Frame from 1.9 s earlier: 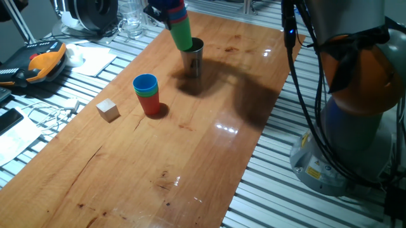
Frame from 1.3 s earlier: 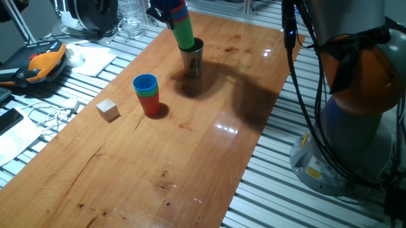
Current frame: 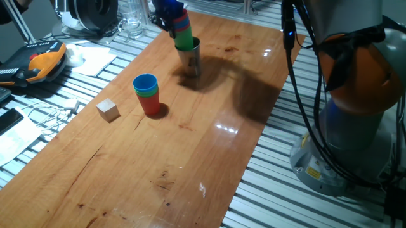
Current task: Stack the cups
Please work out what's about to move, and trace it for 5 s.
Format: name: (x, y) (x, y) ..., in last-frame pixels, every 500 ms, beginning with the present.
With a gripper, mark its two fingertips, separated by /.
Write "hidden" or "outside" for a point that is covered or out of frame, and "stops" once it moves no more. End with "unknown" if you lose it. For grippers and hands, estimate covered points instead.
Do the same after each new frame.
green cup stack with red top: (183, 33) (183, 34) (197, 53) (194, 53) (192, 53) stops
gripper: (173, 37)/(175, 35) (173, 36)/(175, 35) (170, 38)/(176, 33) (163, 36)/(169, 31) (153, 40)/(160, 36) (148, 55)/(155, 51) (144, 72)/(152, 68) (144, 80)/(152, 76) (145, 78)/(158, 70) (151, 81)/(158, 77) (150, 86)/(157, 82)

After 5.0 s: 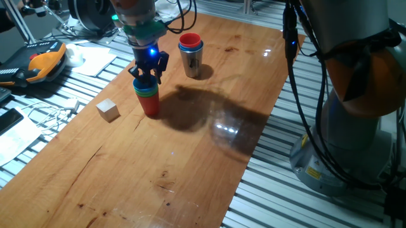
red cup stack with blue top: (147, 94) (147, 95) (147, 85) (151, 66) (156, 46) (158, 37) (157, 37) (157, 36) (163, 29) (173, 22) (183, 20)
gripper: (150, 86)/(157, 82) (153, 86)/(155, 85) (153, 77)/(154, 77) (156, 57)/(157, 56) (161, 36)/(163, 35) (164, 24)/(165, 23) (162, 26)/(163, 25) (162, 25)/(163, 25) (166, 17)/(168, 16) (178, 11)/(179, 10) (185, 8)/(185, 7)

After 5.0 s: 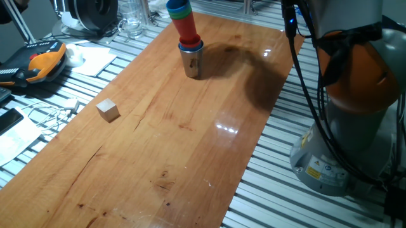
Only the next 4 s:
red cup stack with blue top: (183, 20) (182, 25) (181, 30) (181, 30) (186, 36) (190, 42) stops
gripper: (185, 7)/(186, 6) (184, 11)/(185, 10) (184, 17)/(184, 16) (184, 20)/(185, 19) (184, 19)/(185, 18) (181, 20)/(185, 15) (169, 17)/(171, 15) (164, 29)/(164, 29) (158, 40)/(158, 40)

